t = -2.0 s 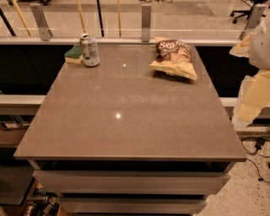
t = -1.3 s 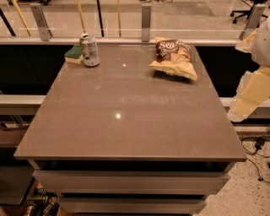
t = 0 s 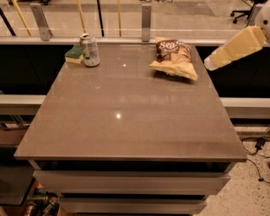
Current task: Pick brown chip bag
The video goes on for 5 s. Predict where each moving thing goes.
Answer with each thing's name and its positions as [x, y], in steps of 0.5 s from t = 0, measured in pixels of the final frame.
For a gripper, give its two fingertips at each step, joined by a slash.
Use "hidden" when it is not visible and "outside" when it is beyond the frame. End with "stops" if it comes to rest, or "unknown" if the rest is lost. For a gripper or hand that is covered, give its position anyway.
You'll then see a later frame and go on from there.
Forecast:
robot gripper with yellow fingers: [207, 65]/[254, 37] [199, 57]/[246, 41] [198, 49]/[243, 38] [195, 41]/[243, 36] [186, 37]/[246, 39] [179, 33]/[245, 43] [174, 32]/[234, 48] [172, 34]/[228, 52] [167, 41]/[220, 57] [162, 48]/[212, 61] [155, 53]/[203, 63]

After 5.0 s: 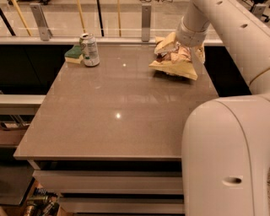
robot gripper with yellow fingers: [155, 53]/[203, 63] [151, 55]/[198, 63] [150, 58]/[197, 64] [150, 61]/[197, 66] [155, 62]/[194, 66] [161, 63]/[190, 65] [167, 63]/[186, 64] [167, 63]/[184, 64] stops

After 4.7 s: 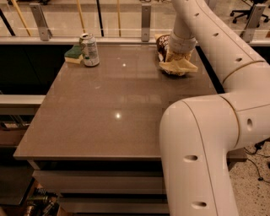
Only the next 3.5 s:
brown chip bag: [175, 56] [175, 56] [174, 53] [173, 50] [173, 44] [172, 37] [171, 29] [172, 23]
robot gripper with yellow fingers: [168, 63]/[182, 64] [168, 63]/[183, 64] [168, 61]/[182, 61] [168, 57]/[181, 58] [168, 51]/[180, 53] [168, 46]/[179, 47] [167, 40]/[178, 41] [167, 35]/[178, 37]

